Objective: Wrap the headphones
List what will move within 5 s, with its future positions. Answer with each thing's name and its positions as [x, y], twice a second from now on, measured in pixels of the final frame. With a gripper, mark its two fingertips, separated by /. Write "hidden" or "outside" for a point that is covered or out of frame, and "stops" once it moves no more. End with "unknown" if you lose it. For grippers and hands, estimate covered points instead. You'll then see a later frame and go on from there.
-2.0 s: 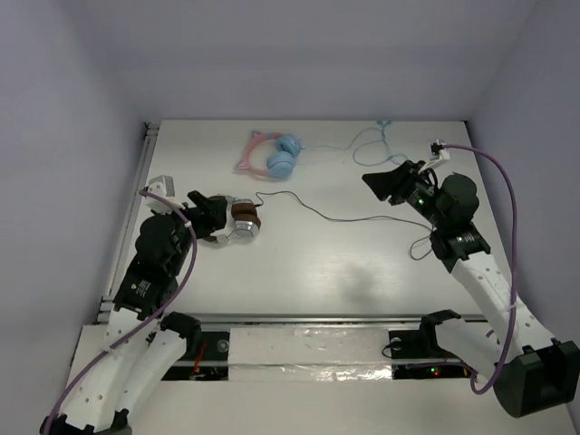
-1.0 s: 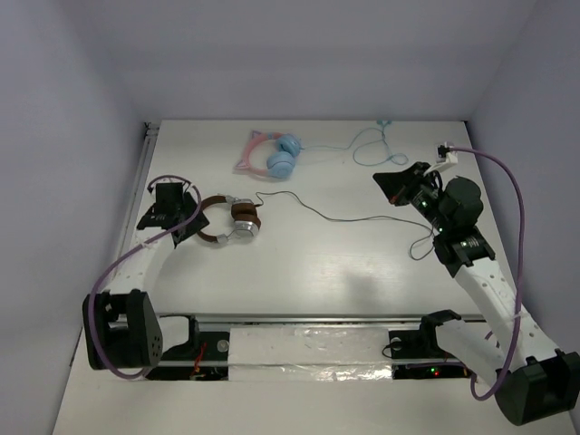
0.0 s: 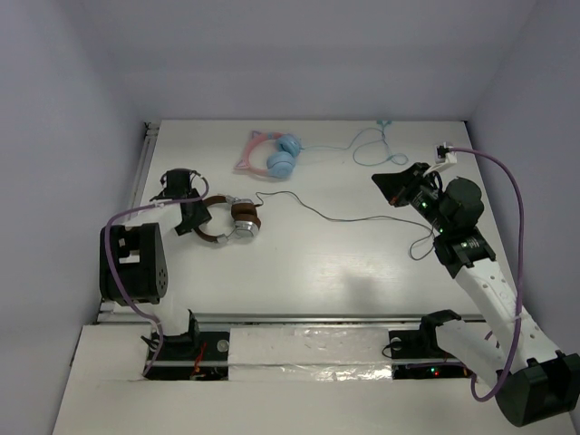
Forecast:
brown and silver headphones with black cable: [232, 218] [232, 218] [238, 214] [252, 202] [256, 192] [260, 186] [264, 178] [269, 168] [271, 166] [274, 158] [284, 163]
robot's left gripper: [191, 230]/[206, 222] [193, 227]/[208, 221] [202, 223]/[205, 222] [213, 204]/[216, 203] [216, 191]/[220, 191] [217, 186]/[220, 185] [223, 176]/[226, 175] [228, 162]/[231, 161] [231, 156]/[235, 156] [236, 149]/[239, 149] [245, 149]/[248, 149]
robot's right gripper: [372, 175]/[372, 175] [372, 175]/[372, 175] [372, 175]/[372, 175] [366, 178]/[367, 178] [361, 181]/[361, 181] [359, 182]/[359, 182] [347, 189]/[354, 185] [325, 204]/[335, 200] [330, 215]/[337, 213] [336, 219]/[336, 219] [339, 197]/[339, 197]

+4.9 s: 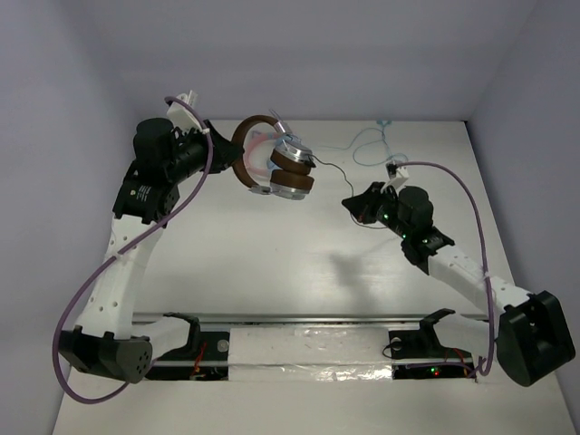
brown and silver headphones with black cable: [278, 158] [306, 184] [301, 170] [291, 149] [285, 149] [287, 187] [303, 225] [314, 247] [318, 257] [314, 250] [312, 245]
robot's left gripper: [241, 149]/[244, 148] [275, 179]/[277, 178] [277, 183]/[278, 181] [260, 154]/[262, 152] [243, 153]/[245, 151] [243, 195]/[246, 193] [265, 222]/[268, 222] [270, 230]/[273, 230] [282, 237]/[285, 238] [280, 229]/[283, 230] [280, 225]/[282, 225]
robot's right gripper: [341, 201]/[341, 201] [321, 194]/[321, 194] [298, 213]/[298, 213] [285, 234]/[289, 233] [284, 264]/[284, 264] [291, 283]/[291, 283] [309, 259]/[309, 259] [320, 241]/[320, 241] [334, 217]/[334, 217] [345, 208]/[345, 208] [334, 205]/[334, 205]

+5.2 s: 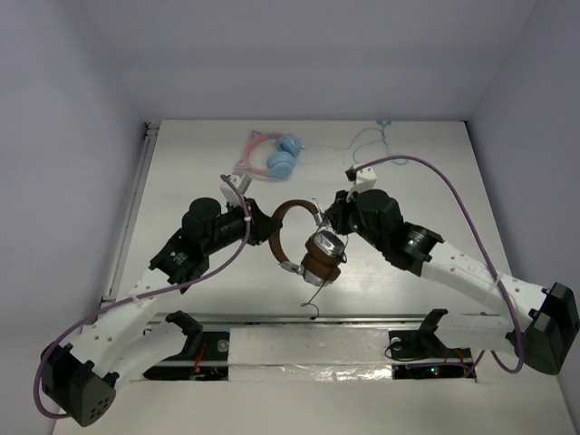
brown and silver headphones with black cable: [311, 244] [304, 218] [303, 212] [300, 194] [301, 176] [297, 161] [285, 152] [272, 168] [281, 214] [291, 244] [297, 256]
robot's left gripper: [279, 222]/[282, 223] [265, 197]/[268, 198] [268, 186]/[271, 187] [262, 173]/[265, 173] [263, 162]/[265, 161] [262, 149]/[264, 149] [244, 145]/[246, 144] [223, 179]/[226, 177] [241, 216]/[244, 215] [247, 238]/[251, 238] [252, 244]/[255, 244]
robot's right gripper: [326, 210]/[329, 209] [326, 209]/[326, 209] [322, 215]/[329, 214] [329, 212]/[336, 212] [323, 226]/[330, 226] [319, 230]/[320, 230] [290, 262]/[290, 262] [282, 292]/[282, 292] [299, 260]/[299, 260] [322, 250]/[322, 250] [339, 231]/[339, 231]

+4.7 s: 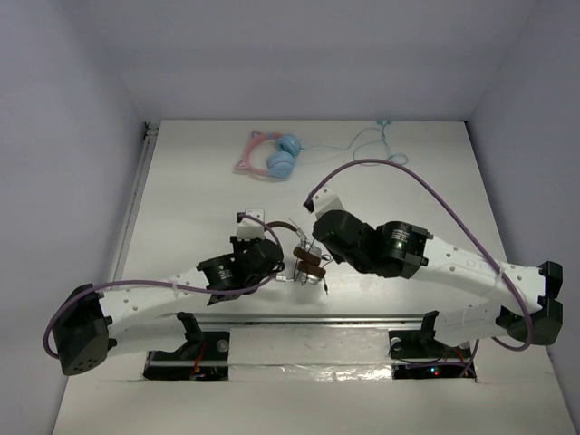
brown and silver headphones with black cable: [295, 253] [299, 259] [309, 258] [306, 248] [301, 237] [306, 230] [316, 236] [318, 239] [316, 244] [316, 236] [314, 223]
robot's left gripper: [252, 244]/[256, 244] [255, 249]/[258, 250] [267, 244]/[271, 244] [261, 232]/[264, 232] [258, 221]/[261, 221] [255, 215]/[259, 215] [270, 223]/[274, 225] [274, 215]/[278, 216] [280, 211]/[283, 212] [279, 207]/[282, 208] [271, 198]/[275, 199]
robot's right gripper: [333, 236]/[333, 236] [345, 223]/[345, 223] [335, 219]/[335, 219] [331, 210]/[331, 210] [321, 208]/[321, 208] [350, 175]/[350, 175] [350, 188]/[350, 188] [337, 205]/[340, 204] [331, 197]/[341, 197] [328, 212]/[335, 210] [320, 226]/[320, 226]

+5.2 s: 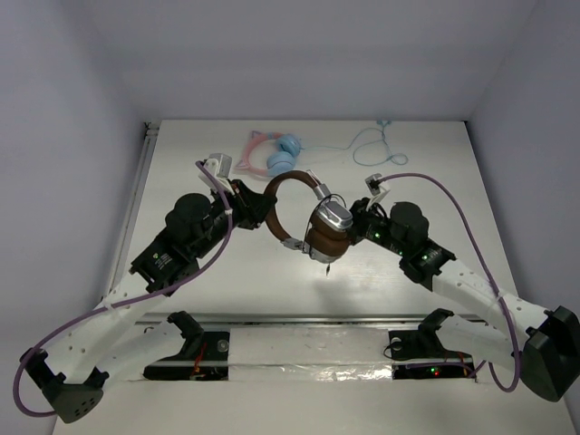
brown and silver headphones with black cable: [314, 217] [313, 213] [311, 202] [312, 201] [313, 198] [314, 193] [311, 174] [298, 170] [295, 197] [307, 224] [311, 233]
robot's left gripper: [272, 196]/[275, 196] [270, 191]/[273, 192] [268, 181]/[271, 181] [269, 181]/[272, 181] [269, 175]/[273, 175] [270, 176]/[273, 176] [266, 158]/[270, 157] [250, 173]/[254, 172] [257, 202]/[261, 201] [266, 227]/[270, 226] [272, 236]/[276, 235]
robot's right gripper: [321, 224]/[323, 223] [353, 210]/[353, 210] [336, 234]/[343, 231] [313, 237]/[321, 232] [315, 229]/[325, 225] [311, 225]/[311, 225] [298, 247]/[298, 247] [291, 268]/[291, 268] [286, 252]/[286, 252] [292, 232]/[292, 232] [306, 212]/[306, 212]

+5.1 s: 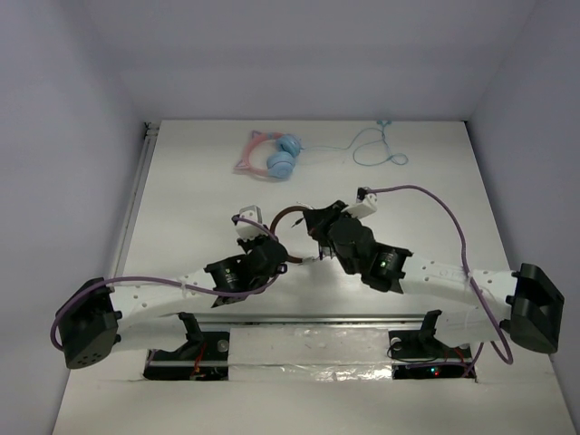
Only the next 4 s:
brown and silver headphones with black cable: [312, 234] [311, 234] [312, 242] [313, 251] [318, 247] [342, 224] [366, 210] [372, 211] [371, 210]
robot's left gripper: [272, 237]/[276, 237] [271, 240]/[274, 239] [271, 242]/[274, 241] [270, 251]/[274, 251] [274, 244]/[278, 244] [297, 216]/[301, 216] [335, 203]/[338, 203] [322, 207]/[343, 207] [299, 162]/[334, 160]
robot's right gripper: [306, 209]/[306, 209] [308, 202]/[308, 202] [309, 193]/[311, 198] [307, 194]/[311, 203] [339, 158]/[351, 168] [425, 196]/[425, 196] [418, 207]/[418, 207] [414, 205]/[424, 210] [460, 197]/[475, 210]

